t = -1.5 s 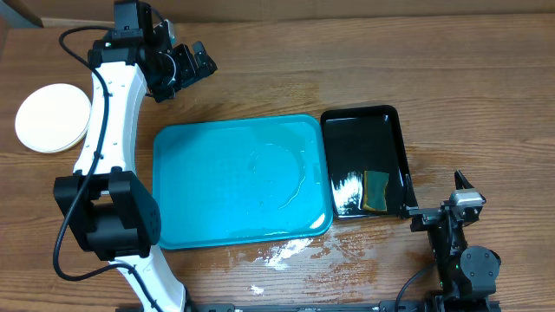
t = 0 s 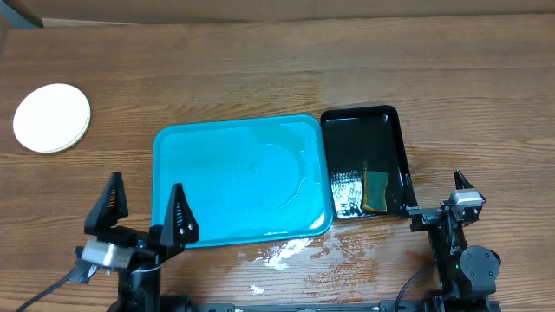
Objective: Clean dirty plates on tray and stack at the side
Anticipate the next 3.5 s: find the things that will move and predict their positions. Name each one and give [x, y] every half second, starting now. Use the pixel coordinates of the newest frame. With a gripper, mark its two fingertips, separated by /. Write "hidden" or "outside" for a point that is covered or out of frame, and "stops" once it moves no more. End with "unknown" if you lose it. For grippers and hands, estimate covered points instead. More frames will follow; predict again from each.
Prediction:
robot's left gripper: [119, 171]/[174, 181] [135, 173]/[179, 169] [147, 187]/[191, 179] [151, 185]/[196, 181] stops

